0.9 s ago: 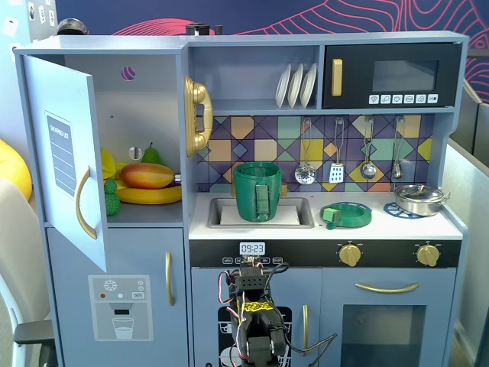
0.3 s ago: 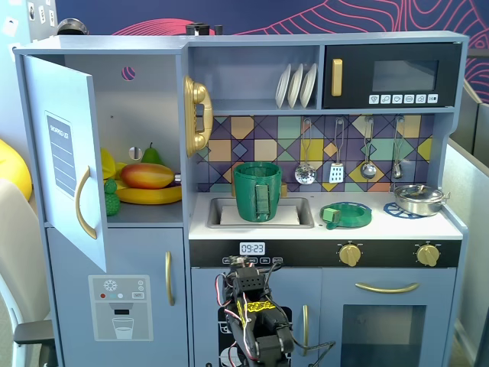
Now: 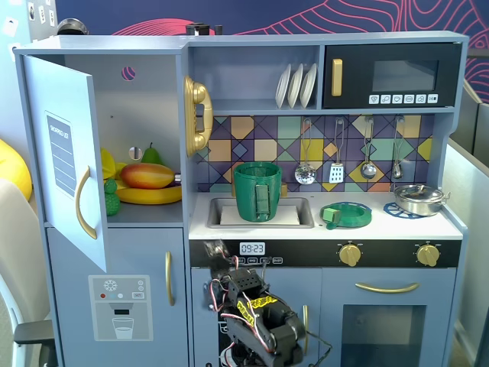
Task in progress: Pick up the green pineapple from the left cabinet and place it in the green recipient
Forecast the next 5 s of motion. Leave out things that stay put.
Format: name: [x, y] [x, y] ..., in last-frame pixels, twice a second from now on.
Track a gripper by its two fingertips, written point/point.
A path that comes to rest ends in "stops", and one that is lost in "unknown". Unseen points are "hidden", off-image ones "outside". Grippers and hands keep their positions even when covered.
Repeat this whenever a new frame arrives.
green toy pineapple: [110, 199] [110, 199] [110, 199] [110, 199] [110, 199] [110, 199] [110, 199] [110, 199] [110, 198] [129, 181] [182, 161]
gripper: [209, 296]/[209, 297] [168, 233]/[169, 240] [152, 201]/[153, 220] [138, 187]/[139, 212] [129, 182]/[130, 208] [122, 183]/[124, 208] [117, 185]/[119, 211] [111, 185]/[113, 210] [107, 185]/[108, 191] [123, 171]/[125, 177] [173, 144]/[174, 150]

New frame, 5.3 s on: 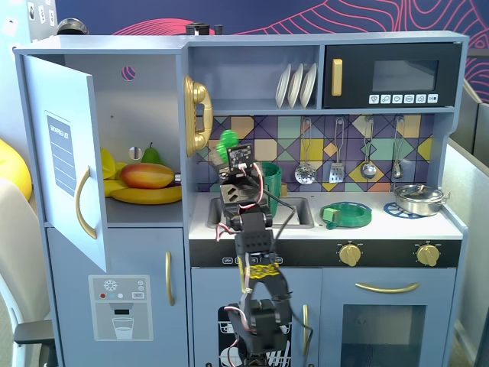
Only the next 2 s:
green toy pineapple: [228, 148] [266, 143] [267, 142] hidden hidden
gripper: [231, 133]/[232, 139] [279, 130]/[280, 136] [264, 131]/[264, 137] [261, 131]/[262, 160] [248, 141]/[243, 177]

